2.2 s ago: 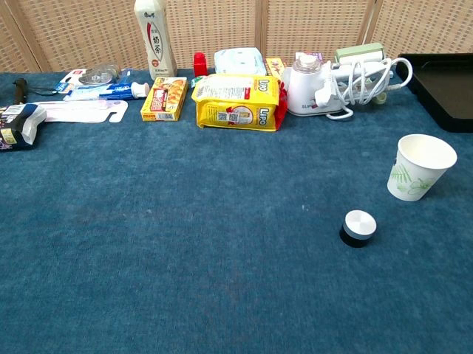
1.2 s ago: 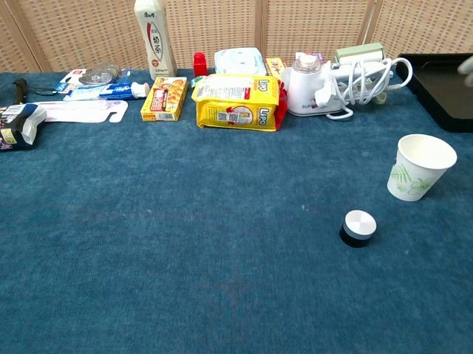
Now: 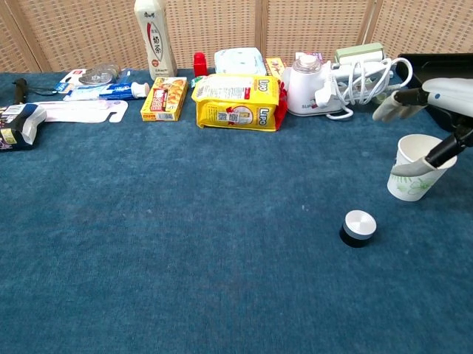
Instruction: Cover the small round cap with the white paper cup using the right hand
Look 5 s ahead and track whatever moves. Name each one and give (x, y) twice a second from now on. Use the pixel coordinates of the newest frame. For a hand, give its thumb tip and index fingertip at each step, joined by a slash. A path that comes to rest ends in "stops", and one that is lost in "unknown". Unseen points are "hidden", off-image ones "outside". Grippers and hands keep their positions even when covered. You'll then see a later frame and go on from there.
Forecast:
white paper cup: (420, 167) (420, 167) (420, 167) (418, 168) (397, 163) (338, 155) (321, 155) (336, 156) (333, 153) stops
five-fingered robot hand: (391, 171)/(373, 118) (404, 173)/(389, 129) (405, 175)/(396, 140) (404, 174)/(401, 144) (382, 163)/(384, 137) (328, 147)/(335, 127) (314, 145)/(321, 125) (334, 144)/(330, 113) (318, 158)/(309, 127) (309, 162)/(299, 130) (310, 161)/(296, 130)

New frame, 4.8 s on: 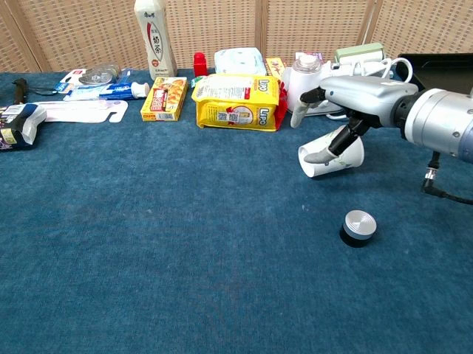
white paper cup: (332, 152) (332, 152) (332, 152) (332, 149) (329, 145) (335, 166) (349, 192) (364, 211) (383, 214) (383, 221) (382, 223)
five-fingered robot hand: (304, 159)/(293, 127) (320, 164)/(301, 135) (322, 170)/(304, 141) (322, 169)/(307, 143) (313, 158)/(304, 134) (319, 166)/(315, 138) (334, 189)/(325, 160) (354, 208)/(337, 179) (390, 204)/(362, 170) (401, 180)/(369, 143) (438, 152)/(420, 117)

